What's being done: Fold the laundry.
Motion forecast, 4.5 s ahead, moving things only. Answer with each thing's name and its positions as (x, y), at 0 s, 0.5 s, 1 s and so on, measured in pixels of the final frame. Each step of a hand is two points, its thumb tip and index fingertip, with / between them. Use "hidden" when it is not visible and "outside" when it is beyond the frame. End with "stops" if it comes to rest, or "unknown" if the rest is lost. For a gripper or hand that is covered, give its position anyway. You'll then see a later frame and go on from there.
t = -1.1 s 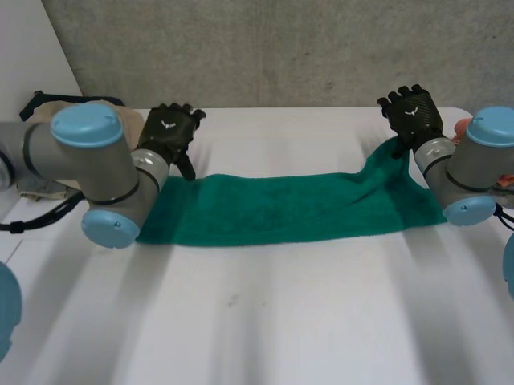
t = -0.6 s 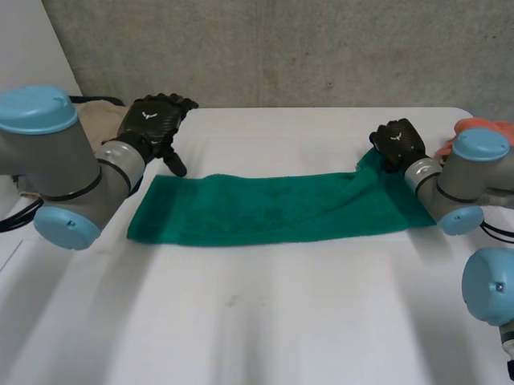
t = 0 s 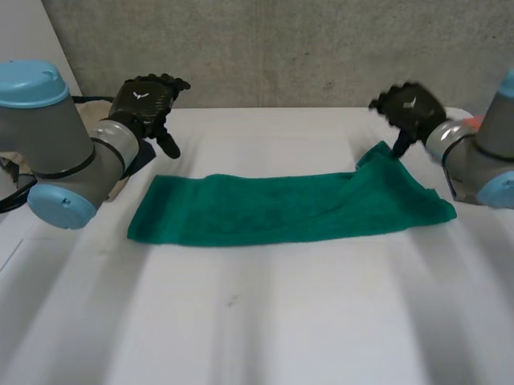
green towel: (292, 206) (292, 205) (288, 173) (290, 99) (275, 138) (263, 193) (263, 201) (268, 216) (258, 156) (237, 38)
left robot hand: (176, 156)/(190, 87) (177, 169)/(193, 98) (197, 188)/(216, 129) outside (165, 210)/(169, 194) (146, 221)/(159, 190) (124, 241)/(146, 200) (115, 260)/(133, 238) (93, 172)/(109, 157) (71, 16)/(82, 6)
right robot hand: (395, 156)/(370, 106) (372, 170)/(359, 146) (371, 107)/(355, 80) (403, 43)/(388, 22) (399, 139)/(385, 121) (396, 223)/(380, 195) (412, 236)/(394, 202) (425, 261)/(406, 241) (442, 181)/(426, 164) (450, 30)/(441, 10)

